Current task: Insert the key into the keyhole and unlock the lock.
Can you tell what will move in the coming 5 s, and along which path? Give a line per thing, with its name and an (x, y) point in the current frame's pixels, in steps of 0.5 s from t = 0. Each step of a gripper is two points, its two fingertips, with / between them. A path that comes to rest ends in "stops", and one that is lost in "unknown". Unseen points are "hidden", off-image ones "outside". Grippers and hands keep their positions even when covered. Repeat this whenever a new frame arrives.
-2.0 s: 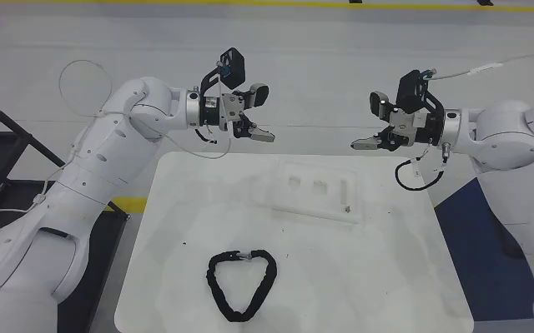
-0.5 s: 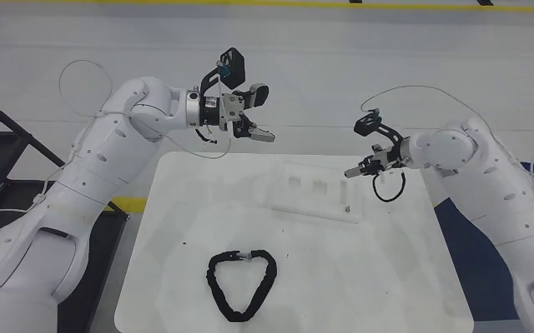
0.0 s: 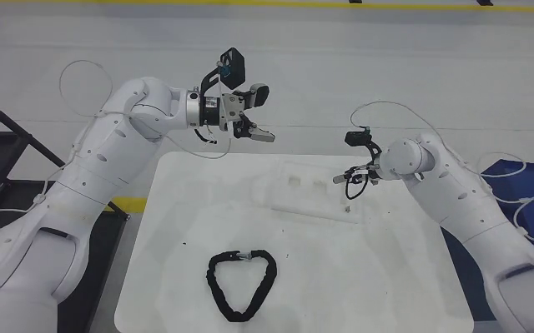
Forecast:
robot's right gripper: (331, 181)/(368, 177) (331, 179)/(367, 179) (333, 187)/(373, 187) (328, 208)/(370, 208) (335, 208)/(359, 208) (340, 208)/(354, 208) (344, 209)/(349, 209) (346, 205)/(347, 205) (346, 200)/(347, 200) (345, 197)/(345, 197) (344, 202)/(344, 202)

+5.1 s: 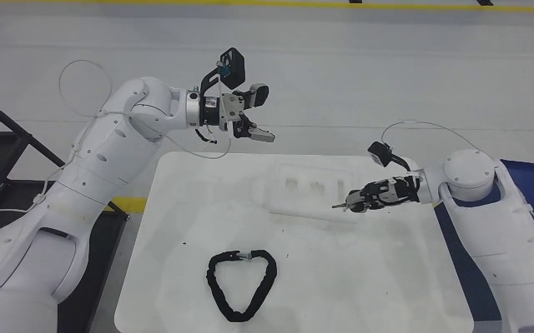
black chain lock: (242, 284) (242, 284) (242, 284) (242, 284) (242, 284) (242, 284) (242, 284) (242, 284) (242, 284) (243, 283) (253, 270)
robot's left gripper: (267, 92)/(273, 141) (267, 92)/(273, 141) (271, 131)/(272, 181) (261, 184)/(259, 232) (258, 196)/(256, 244) (260, 196)/(257, 245) (257, 225)/(253, 275) (244, 230)/(242, 279) (241, 233)/(239, 281) (245, 250)/(245, 259) (263, 236)/(263, 237)

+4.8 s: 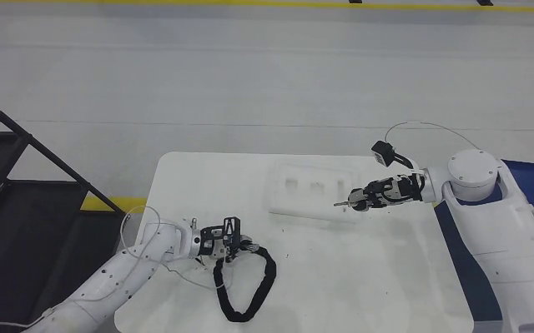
small metal key: (343, 204) (340, 207) (331, 211) (328, 214) (326, 217) (322, 218) (318, 217) (315, 216) stops
black chain lock: (244, 281) (265, 254) (283, 226) (285, 225) (286, 224) (288, 223) (290, 224) (291, 224) stops
robot's left gripper: (252, 246)/(252, 247) (280, 221)/(280, 223) (290, 206)/(290, 208) (291, 209)/(290, 211) (291, 208)/(291, 210) (297, 209)/(297, 211) (300, 206)/(300, 208) (301, 209)/(301, 211) (302, 210)/(302, 212) (303, 211)/(303, 213) (305, 215)/(305, 217)
robot's right gripper: (347, 199)/(347, 200) (342, 203)/(343, 203) (336, 206)/(336, 206) (335, 203)/(336, 203) (332, 211)/(332, 211) (321, 217)/(322, 217) (317, 211)/(318, 211) stops

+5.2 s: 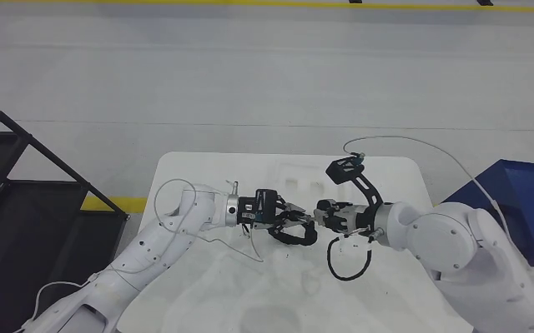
small metal key: (312, 217) (310, 216) (304, 211) (298, 197) (297, 199) (301, 206) (300, 211) (300, 211) (301, 213) (302, 212) (303, 209)
black chain lock: (293, 227) (294, 228) (290, 226) (284, 221) (282, 221) (285, 225) stops
robot's left gripper: (306, 215)/(306, 217) (307, 217)/(307, 219) (302, 212)/(302, 213) (289, 200)/(290, 202) (287, 203)/(287, 205) (290, 210)/(290, 211) (293, 214)/(293, 216) (292, 213)/(292, 215) (292, 213)/(292, 215) (294, 214)/(294, 216) (297, 217)/(297, 219)
robot's right gripper: (313, 213)/(313, 213) (309, 214)/(310, 213) (302, 214)/(329, 194) (304, 238)/(330, 194) (304, 234)/(332, 192) (299, 248)/(313, 186) (296, 231)/(303, 193) (298, 220)/(303, 198) (296, 213)/(297, 212) (298, 212)/(298, 211) (304, 207)/(305, 207)

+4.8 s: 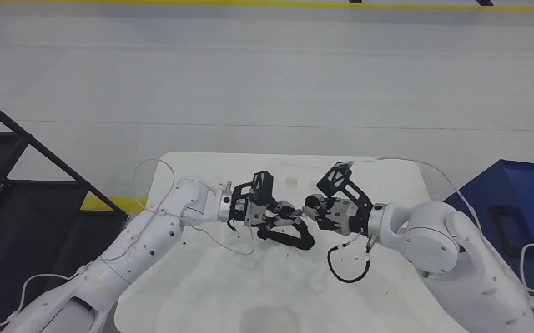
small metal key: (303, 211) (304, 206) (306, 200) (306, 197) (304, 194) (298, 198) (295, 206) (299, 228) (298, 242) (298, 248) (298, 248)
black chain lock: (285, 229) (285, 226) (285, 223) (286, 221) (286, 221) (287, 226) (290, 234) (289, 243) (289, 246) stops
robot's left gripper: (296, 216)/(295, 218) (299, 219)/(298, 220) (295, 211)/(295, 213) (293, 202)/(293, 204) (293, 202)/(293, 204) (285, 194)/(285, 196) (281, 210)/(281, 212) (284, 234)/(284, 235) (287, 211)/(284, 252) (279, 172)/(280, 223) (272, 137)/(276, 188)
robot's right gripper: (302, 208)/(302, 208) (303, 212)/(304, 212) (303, 208)/(323, 192) (302, 233)/(321, 189) (289, 229)/(298, 202) (304, 212)/(304, 211) (317, 236)/(319, 229) (324, 244)/(340, 205) (326, 238)/(339, 196) (325, 212)/(335, 167) (339, 180)/(347, 132)

